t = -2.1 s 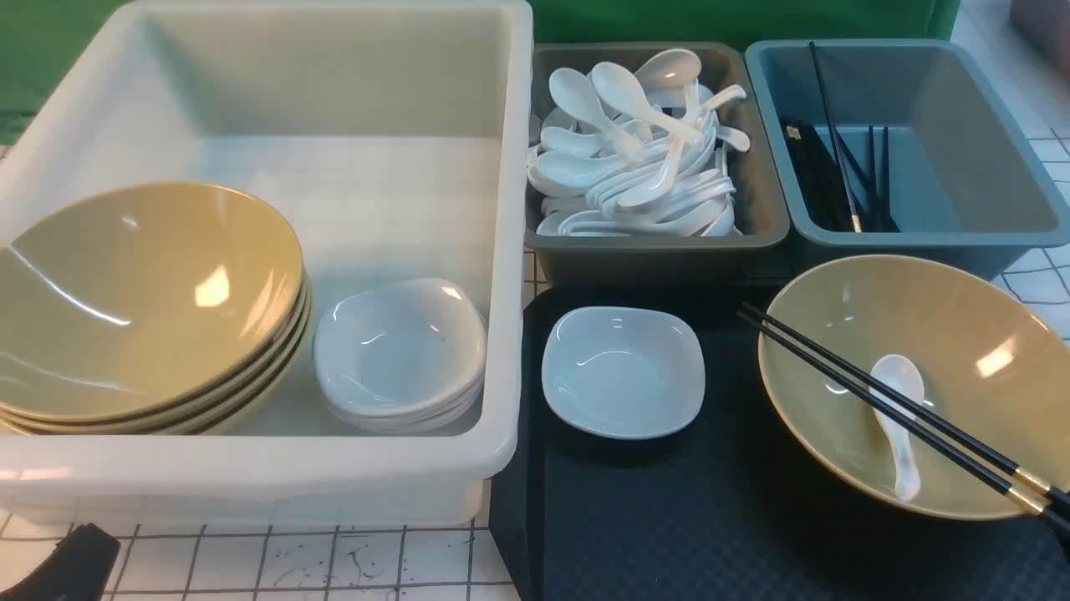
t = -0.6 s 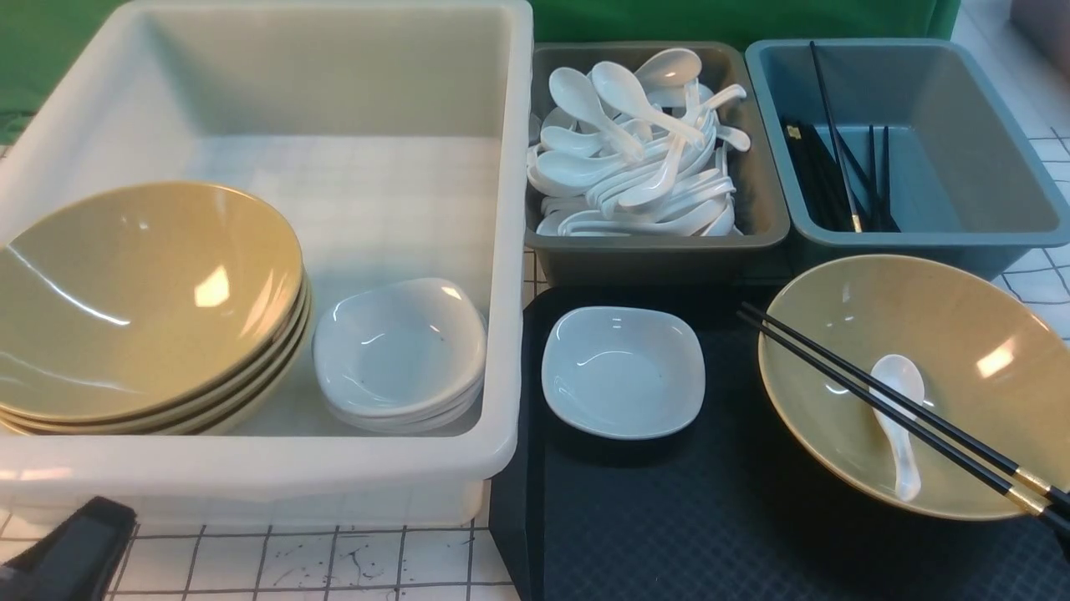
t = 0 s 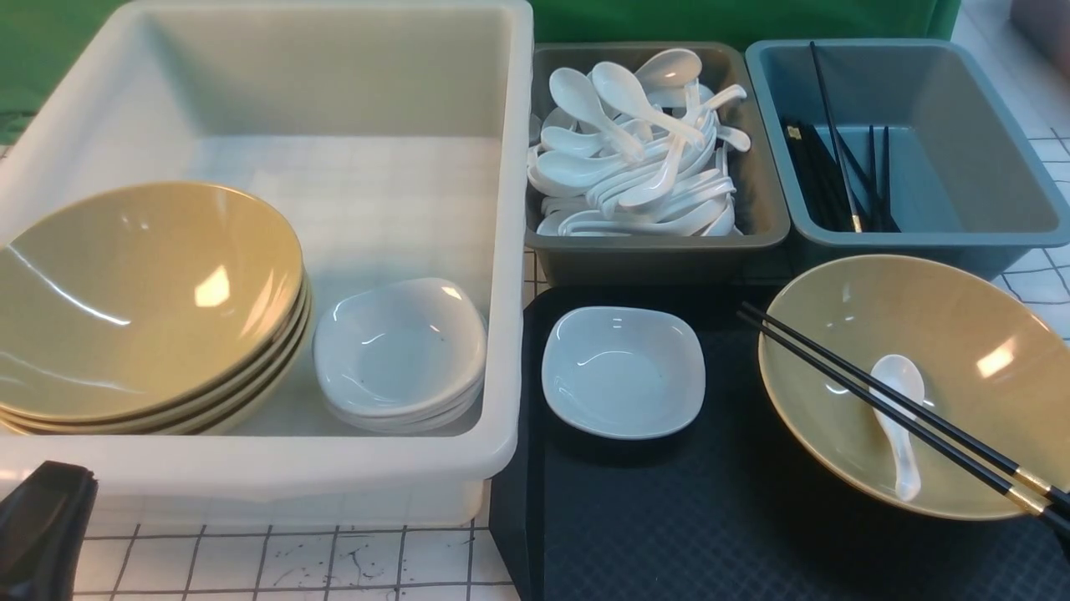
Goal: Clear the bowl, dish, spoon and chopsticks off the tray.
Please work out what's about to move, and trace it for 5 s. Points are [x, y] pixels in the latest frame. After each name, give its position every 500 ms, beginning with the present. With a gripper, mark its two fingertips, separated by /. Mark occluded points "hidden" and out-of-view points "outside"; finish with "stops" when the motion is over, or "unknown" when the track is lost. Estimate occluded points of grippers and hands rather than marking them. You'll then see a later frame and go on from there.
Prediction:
black chopsticks: [908, 416] [908, 416] [908, 416] [908, 416] [908, 416] [908, 416] [905, 392] [893, 275] [882, 157] [869, 114] [878, 166]
robot's left gripper: [81, 480]/[81, 480] [114, 451]/[114, 451] [276, 501]/[277, 501] [356, 455]/[356, 455] [393, 454]/[393, 454] [393, 399]/[393, 399] [394, 399]/[394, 399] [393, 386]/[393, 386] [366, 165]/[366, 165] [370, 158]/[370, 158] [382, 185]/[382, 185]
robot's right gripper: outside outside outside [1010, 313]/[1019, 301] [986, 342]/[1008, 323] [936, 400]/[985, 341] [911, 418]/[941, 372] [944, 375]/[951, 365] [926, 131]/[938, 127] [867, 100]/[877, 101] [869, 80]/[927, 81]

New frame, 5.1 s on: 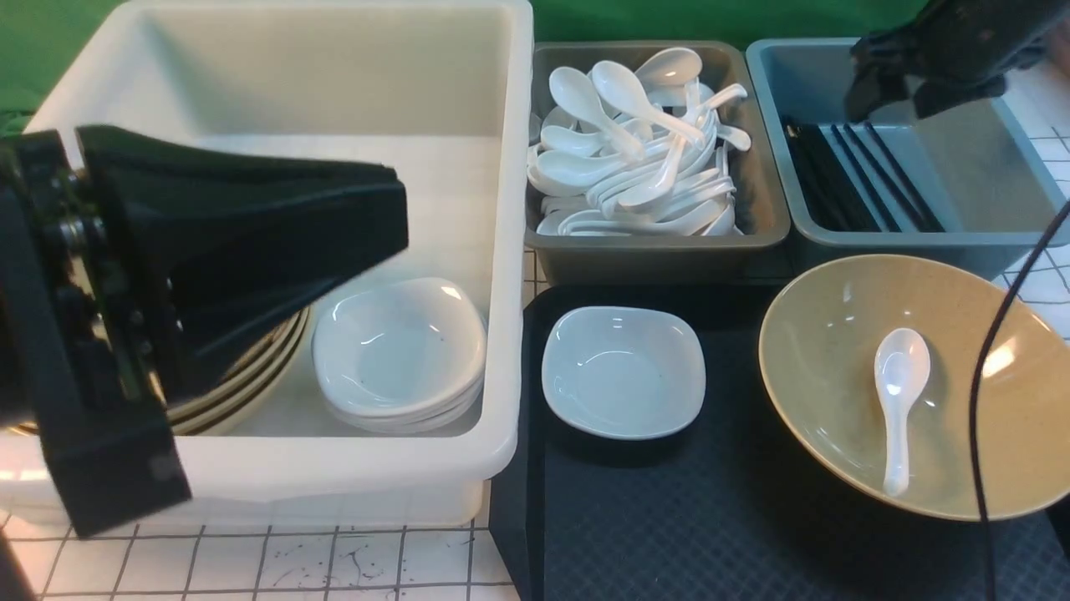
white soup spoon: [901, 401] [901, 401] [901, 401] [902, 405] [932, 353] [775, 132] [700, 93] [668, 108] stops
large tan bowl: [928, 387] [928, 387] [928, 387] [928, 387] [928, 387] [928, 387] [928, 387] [928, 387] [928, 387] [928, 387] [954, 383]
robot's left gripper: [389, 205]/[389, 206] [414, 289]/[414, 289] [420, 313]/[420, 313] [420, 317]/[421, 317] [422, 325]/[422, 326] [353, 147]/[353, 147] [317, 232]/[317, 232] [336, 291]/[336, 291] [380, 373]/[381, 373] stops
robot's right gripper: [890, 67]/[950, 69] [969, 206]/[1002, 207] [878, 356]/[947, 367] [859, 394]/[909, 402] [918, 355]/[923, 355] [764, 93]/[769, 93] [684, 26]/[715, 22] [722, 25]/[767, 19] [871, 102]/[876, 100] [819, 426]/[871, 377] [792, 446]/[819, 407]

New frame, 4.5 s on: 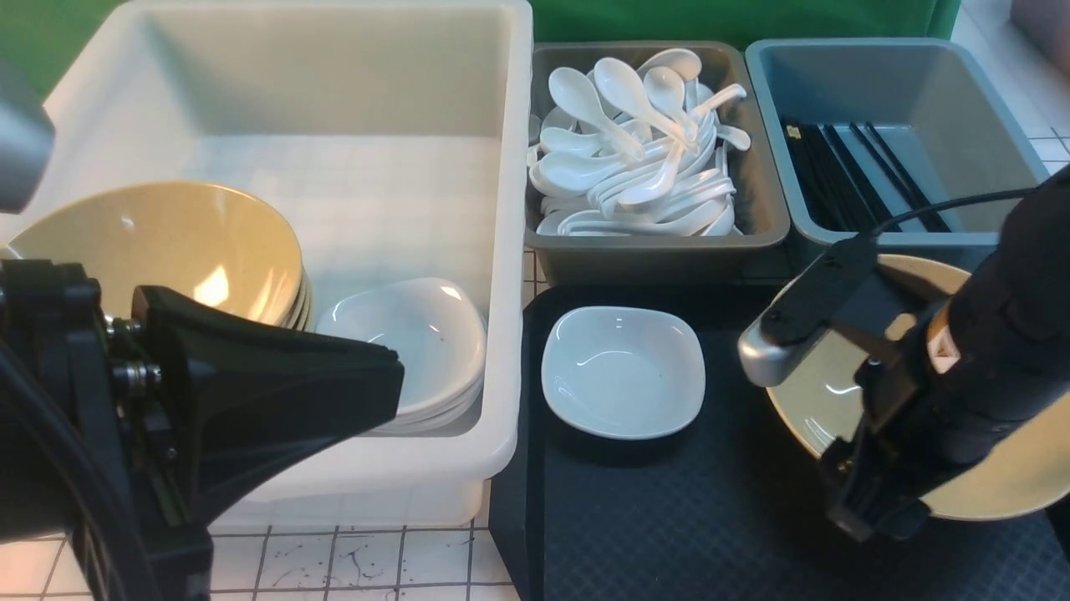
large tan bowl: [928, 387] [956, 383] [985, 378] [863, 357] [570, 319] [277, 280] [123, 268] [127, 288] stops
robot's left gripper: [381, 377]/[381, 377] [383, 377]/[383, 377] [381, 390]/[381, 391] [354, 380]/[354, 380] [46, 301]/[46, 301] outside outside outside outside outside [254, 385]/[254, 386]
robot's right gripper: [811, 427]/[866, 374] [794, 448]/[820, 412] [849, 417]/[854, 411] [858, 275]/[865, 268] [489, 29]/[493, 19] [198, 125]/[199, 115] [157, 241]/[157, 232] [139, 251]/[139, 207] [157, 237]/[164, 171] [319, 114]/[334, 70] [745, 161]/[753, 148]

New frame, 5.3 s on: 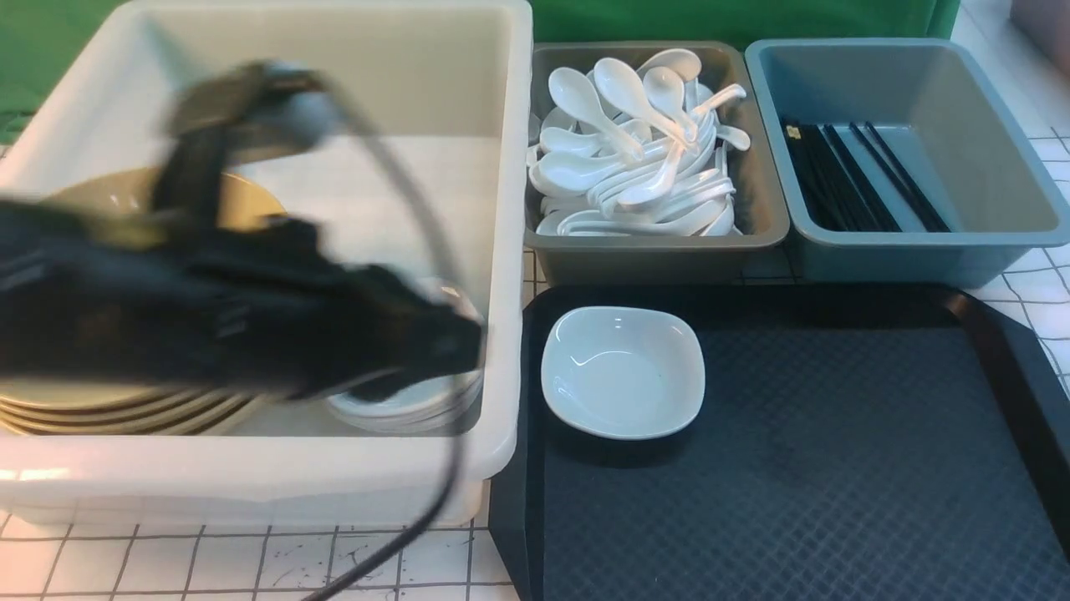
small white dish: [624, 372] [624, 372] [627, 370] [653, 355] [678, 340] [620, 278] [470, 225] [423, 258] [408, 283] [400, 298] [403, 302]
robot's left gripper: [471, 347]/[471, 347] [699, 433]/[700, 433] [680, 399]/[726, 441] [670, 398]/[701, 429] [765, 410]/[766, 412] [770, 269]/[772, 271] [468, 290]/[469, 292] [444, 282]/[445, 284] [421, 307]/[422, 309] [411, 326]/[411, 328] [433, 332]/[433, 334]

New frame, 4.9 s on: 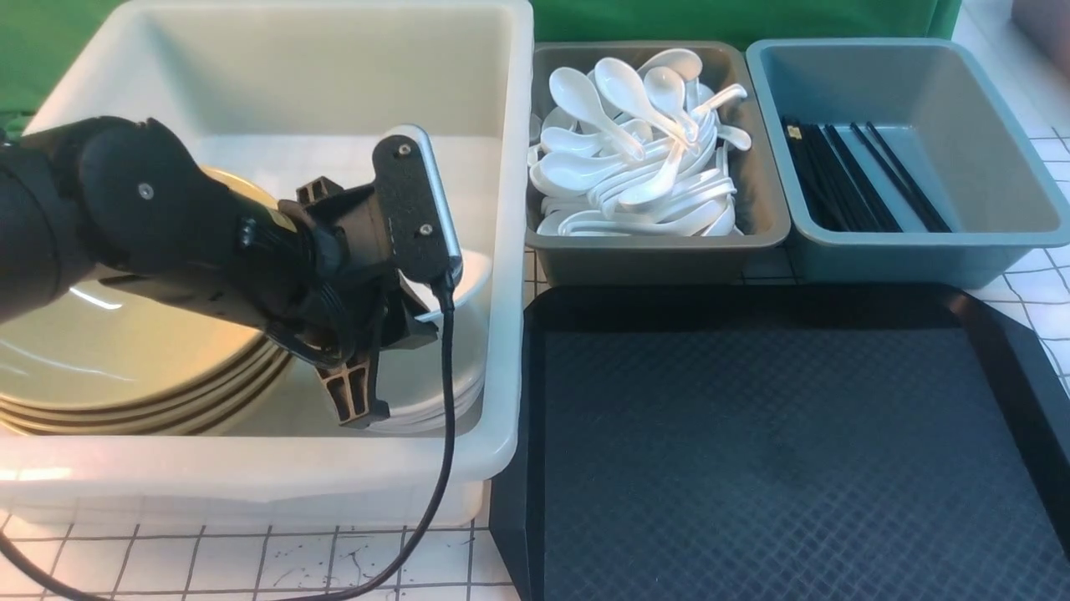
small white dish: [403, 300] [404, 312] [403, 322] [406, 316] [396, 341] stops
robot's left gripper: [431, 330]/[431, 333] [438, 337]/[438, 339] [439, 342]/[445, 368] [450, 292]/[470, 348] [456, 282]/[474, 298] [413, 217]/[415, 218] [191, 392]/[191, 392] [180, 499]/[180, 499] outside outside outside

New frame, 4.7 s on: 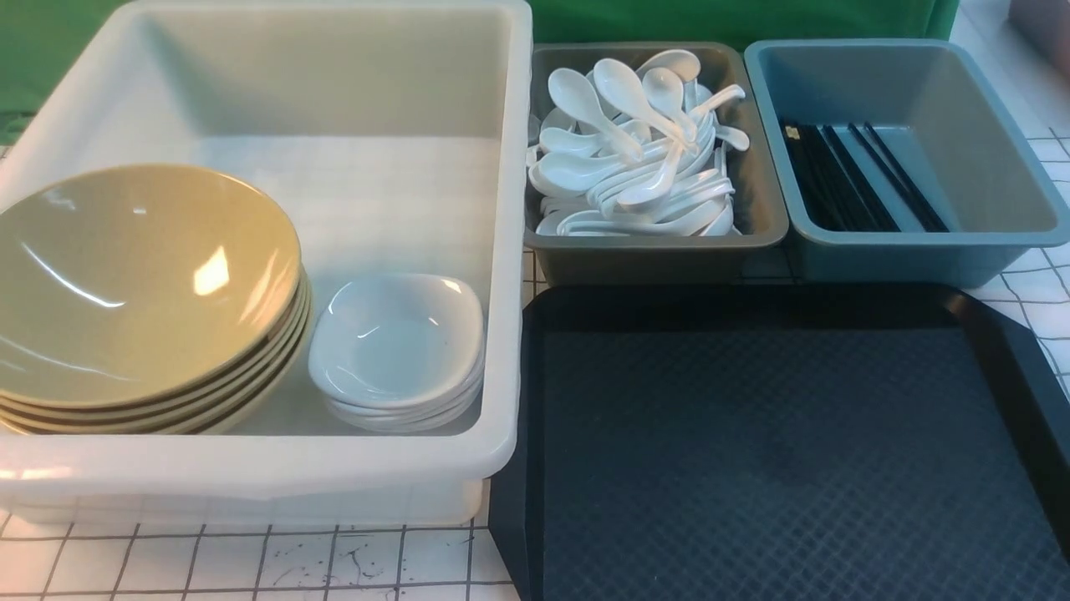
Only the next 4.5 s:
robot's left gripper: outside outside outside outside [65, 475]/[66, 475] [42, 493]/[42, 493] [113, 550]/[113, 550] stops

